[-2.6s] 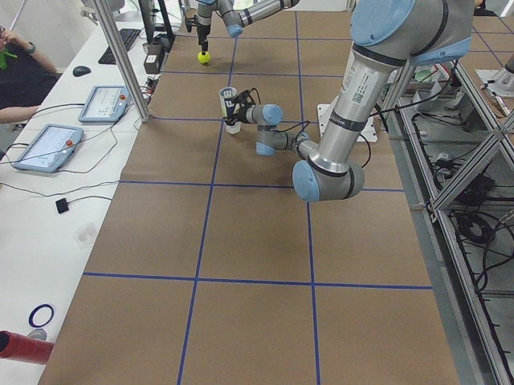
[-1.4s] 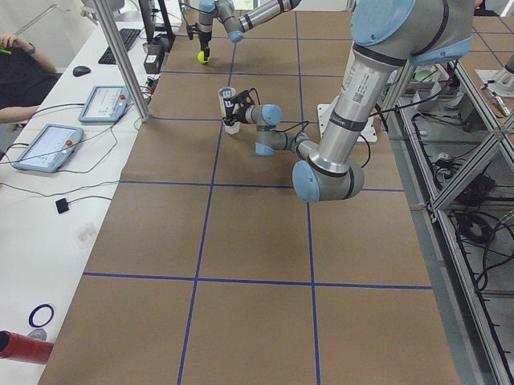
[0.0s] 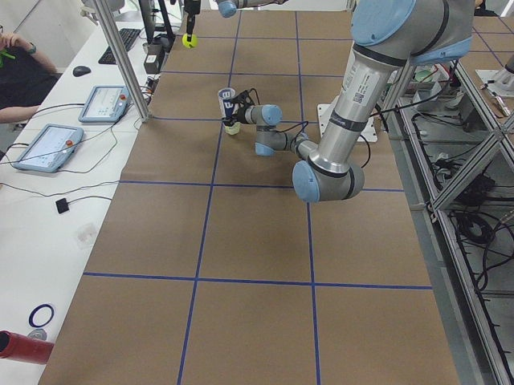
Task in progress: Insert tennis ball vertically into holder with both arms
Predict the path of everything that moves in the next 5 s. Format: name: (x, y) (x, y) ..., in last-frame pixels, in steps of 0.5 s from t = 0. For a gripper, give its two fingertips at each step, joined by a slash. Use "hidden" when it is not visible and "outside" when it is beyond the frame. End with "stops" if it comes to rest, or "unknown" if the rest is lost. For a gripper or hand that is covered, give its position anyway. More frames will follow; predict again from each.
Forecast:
yellow tennis ball: (190, 41) (201, 54) (213, 67) (221, 77) (223, 85) (227, 103) (232, 124) (233, 129) stops
robot's right gripper: (189, 43)/(190, 39) (198, 45)/(201, 44) (211, 57)/(214, 56) (218, 84)/(221, 80) (220, 89)/(223, 84) (220, 87)/(223, 82) (221, 83)/(224, 78) (219, 80)/(222, 75) stops

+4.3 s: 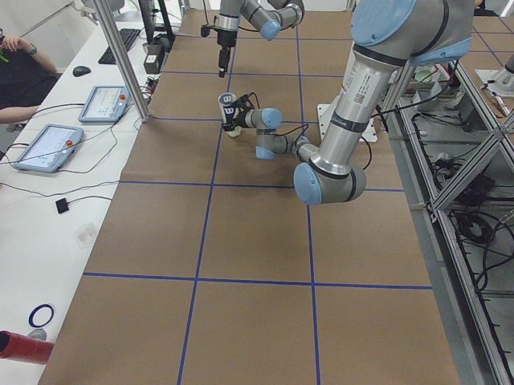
robot's left gripper: (223, 125)/(236, 115) (224, 124)/(237, 114) (224, 126)/(238, 116) (227, 131)/(241, 121) (228, 132)/(242, 122) (234, 139)/(247, 128) (225, 164)/(239, 151) (200, 191)/(211, 173) (178, 222)/(192, 200) (180, 244)/(193, 220) (187, 258)/(197, 232)
robot's right gripper: (220, 78)/(223, 73) (219, 77)/(223, 72) (219, 77)/(222, 72) (218, 77)/(222, 72) (219, 75)/(222, 70) (220, 72)/(224, 68) (220, 56)/(221, 50) (224, 39)/(221, 30) (230, 21)/(226, 15) (237, 14)/(235, 8) (240, 12)/(238, 5)

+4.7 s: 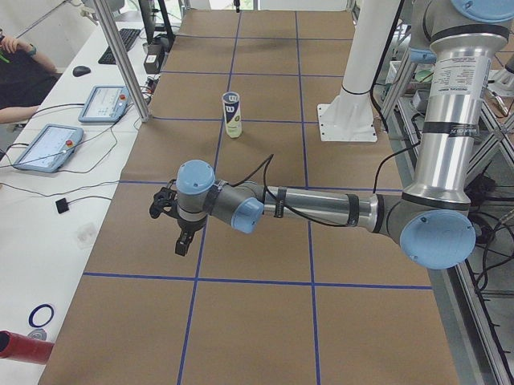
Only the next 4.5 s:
robot's left gripper: (184, 251)/(195, 226) (187, 257)/(196, 230) (199, 265)/(208, 237) (213, 276)/(220, 248) (212, 273)/(218, 245) stops
robot's right gripper: (239, 14)/(236, 8) (242, 12)/(240, 5) (249, 12)/(247, 6) (253, 13)/(252, 8) (252, 9)/(252, 4) (252, 4)/outside stops

